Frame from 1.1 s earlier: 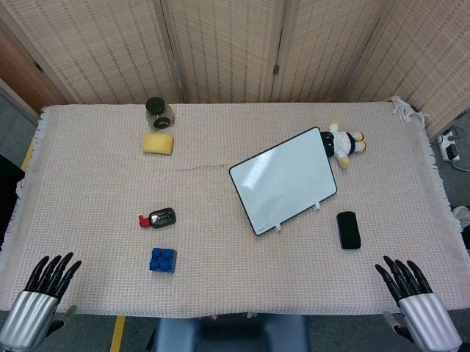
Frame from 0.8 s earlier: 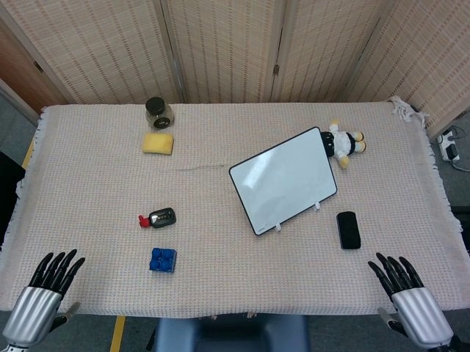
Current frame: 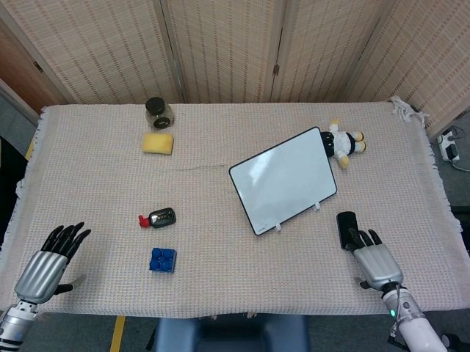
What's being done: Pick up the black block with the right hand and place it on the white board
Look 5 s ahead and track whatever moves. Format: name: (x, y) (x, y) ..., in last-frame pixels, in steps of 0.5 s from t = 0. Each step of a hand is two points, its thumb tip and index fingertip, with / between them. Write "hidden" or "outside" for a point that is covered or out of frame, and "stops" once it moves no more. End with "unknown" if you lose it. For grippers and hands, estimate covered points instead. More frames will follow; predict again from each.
black block: (349, 230) (349, 230) (358, 228) (370, 226) (374, 225) (374, 225) (374, 226) (373, 226) (372, 219) (325, 190) (293, 179)
left robot hand: (84, 275)/(90, 230) (82, 273)/(89, 227) (81, 273)/(88, 226) (82, 272)/(89, 225) (84, 273)/(90, 226) (84, 274)/(90, 227) (83, 273)/(89, 227) (82, 272)/(88, 225) (81, 271)/(87, 225) (80, 271)/(86, 225) (78, 271)/(83, 224)
right robot hand: (355, 278)/(347, 245) (344, 270)/(337, 241) (357, 267)/(352, 240) (381, 262)/(378, 235) (391, 253)/(392, 225) (383, 242)/(387, 217) (375, 237)/(380, 215) (370, 234)/(374, 218) (369, 227)/(372, 210) (325, 200)/(325, 181) (293, 189)/(293, 170)

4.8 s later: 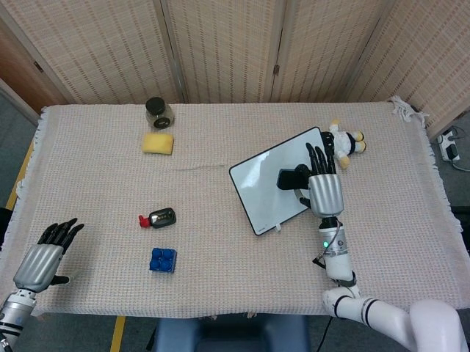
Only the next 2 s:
black block: (297, 180) (289, 178) stops
right robot hand: (296, 189)/(296, 170) (288, 188)/(288, 169) (287, 188)/(289, 153) (321, 225)/(321, 186) (341, 248)/(340, 205)

